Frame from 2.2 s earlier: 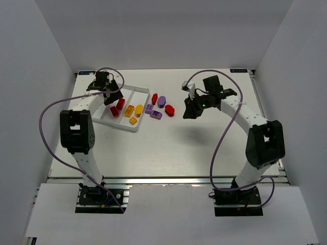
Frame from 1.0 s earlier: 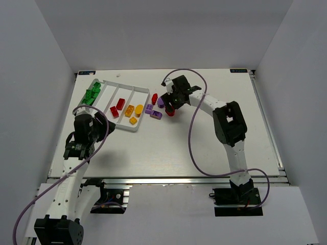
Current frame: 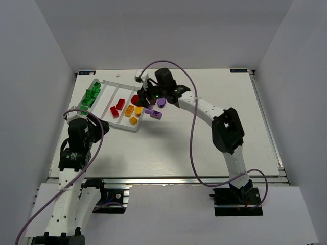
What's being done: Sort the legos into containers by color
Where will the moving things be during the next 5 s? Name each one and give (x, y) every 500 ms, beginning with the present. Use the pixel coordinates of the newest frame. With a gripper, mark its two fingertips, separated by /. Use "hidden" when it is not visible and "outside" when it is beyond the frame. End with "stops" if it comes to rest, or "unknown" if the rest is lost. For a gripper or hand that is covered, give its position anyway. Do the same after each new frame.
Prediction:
rounded red lego brick: (136, 100) (127, 102) (119, 104) (115, 110) (114, 112) hidden hidden (114, 112) stops
robot's left gripper: (97, 130)/(107, 123) (94, 131)/(104, 123) (94, 134)/(103, 126) (94, 136)/(103, 127) (107, 126)/(108, 125) (135, 115)/(144, 111) (152, 93)/(158, 93) (154, 92)/(158, 92) (152, 94)/(158, 95) (153, 99)/(156, 99) (150, 84)/(154, 84)
robot's right gripper: (136, 104)/(139, 97) (118, 111)/(122, 105) (115, 106)/(118, 99) (115, 110)/(120, 100) (123, 106)/(127, 97) (173, 85)/(178, 79) (190, 100)/(190, 100) (191, 108)/(191, 108) stops

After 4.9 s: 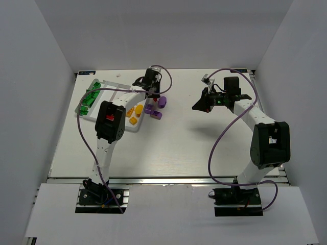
narrow curved red lego piece: (155, 97) (133, 93) (122, 95) (120, 99) stops
robot's left gripper: (154, 95)/(158, 96) (129, 83)/(133, 82) (119, 96)/(127, 94) (123, 95)/(126, 95) (143, 121)/(157, 116) (153, 122)/(163, 111) (156, 116)/(163, 106) (155, 118)/(162, 109) (155, 118)/(161, 109) (154, 118)/(159, 113) (160, 120)/(165, 117)
robot's right gripper: (192, 107)/(192, 107) (192, 108)/(192, 108) (191, 110)/(191, 110) (190, 111)/(190, 111) (180, 119)/(185, 108) (185, 112)/(194, 101) (190, 106)/(202, 98) (192, 105)/(204, 97) (194, 105)/(207, 98) (194, 104)/(207, 97) (192, 109)/(200, 100)

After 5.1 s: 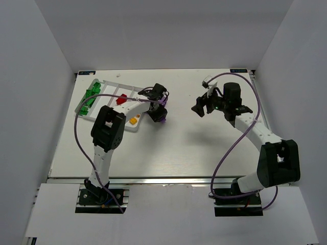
purple lego brick with orange print: (160, 118) (133, 105) (109, 98) (106, 96) (108, 94) stops
oval purple lego brick: (162, 102) (162, 102) (162, 102) (162, 102) (162, 102) (162, 102) (162, 102) (162, 102) (158, 100) (153, 96) (147, 92)
robot's left gripper: (160, 120)/(164, 117) (134, 103)/(139, 100) (102, 100)/(107, 97) (101, 96)/(109, 92) (108, 97)/(115, 92) (139, 108)/(148, 107) (150, 101)/(160, 101) (158, 100)/(168, 102) (159, 95)/(169, 97) (158, 100)/(165, 101) (130, 85)/(138, 84)
robot's right gripper: (192, 108)/(201, 99) (190, 110)/(190, 110) (187, 109)/(188, 108) (182, 115)/(186, 104) (181, 112)/(186, 101) (180, 110)/(183, 105) (176, 104)/(183, 100) (184, 104)/(191, 100) (187, 104)/(195, 100) (189, 104)/(197, 101) (191, 106)/(191, 106)

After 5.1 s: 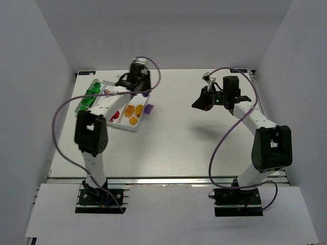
oval purple lego brick: (146, 91) (111, 98) (102, 101) stops
flat purple lego plate: (149, 109) (149, 109) (149, 109) (149, 109) (149, 109) (149, 109) (149, 109) (149, 110) (154, 118) (157, 123) (157, 124)
robot's left gripper: (141, 88)/(149, 88) (101, 97)/(108, 96) (95, 100)/(104, 98) (93, 98)/(107, 93) (106, 115)/(111, 112) (103, 121)/(106, 119) (102, 125)/(106, 122) (102, 127)/(109, 122) (115, 128)/(121, 123) (146, 134)/(156, 133) (151, 121)/(163, 123)
robot's right gripper: (192, 105)/(192, 105) (189, 109)/(189, 109) (188, 110)/(189, 109) (177, 124)/(178, 110) (153, 106)/(155, 99) (150, 105)/(153, 103) (147, 105)/(152, 102) (148, 106)/(153, 104) (156, 118)/(159, 115) (161, 109)/(170, 101) (189, 108)/(190, 106)

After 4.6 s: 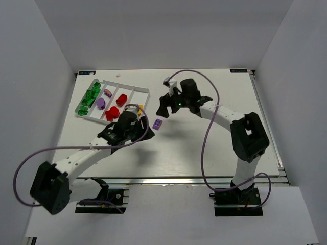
flat purple lego plate: (157, 124) (157, 124) (157, 125) (144, 118) (118, 105) (104, 106) (99, 107) (96, 113) hidden hidden hidden
robot's left gripper: (144, 135)/(154, 133) (151, 121)/(163, 123) (154, 120)/(162, 123) (155, 120)/(160, 121) (113, 99)/(119, 98) (97, 104)/(103, 103) (91, 104)/(98, 103) (89, 106)/(101, 103) (98, 112)/(112, 105) (119, 112)/(134, 110) (121, 113)/(135, 111)
robot's right gripper: (157, 113)/(166, 105) (189, 108)/(191, 107) (190, 106)/(191, 104) (191, 105)/(192, 104) (191, 108)/(191, 108) (190, 110)/(190, 110) (190, 111)/(191, 110) (189, 113)/(192, 110) (189, 112)/(197, 102) (195, 106)/(207, 97) (202, 107)/(217, 102)

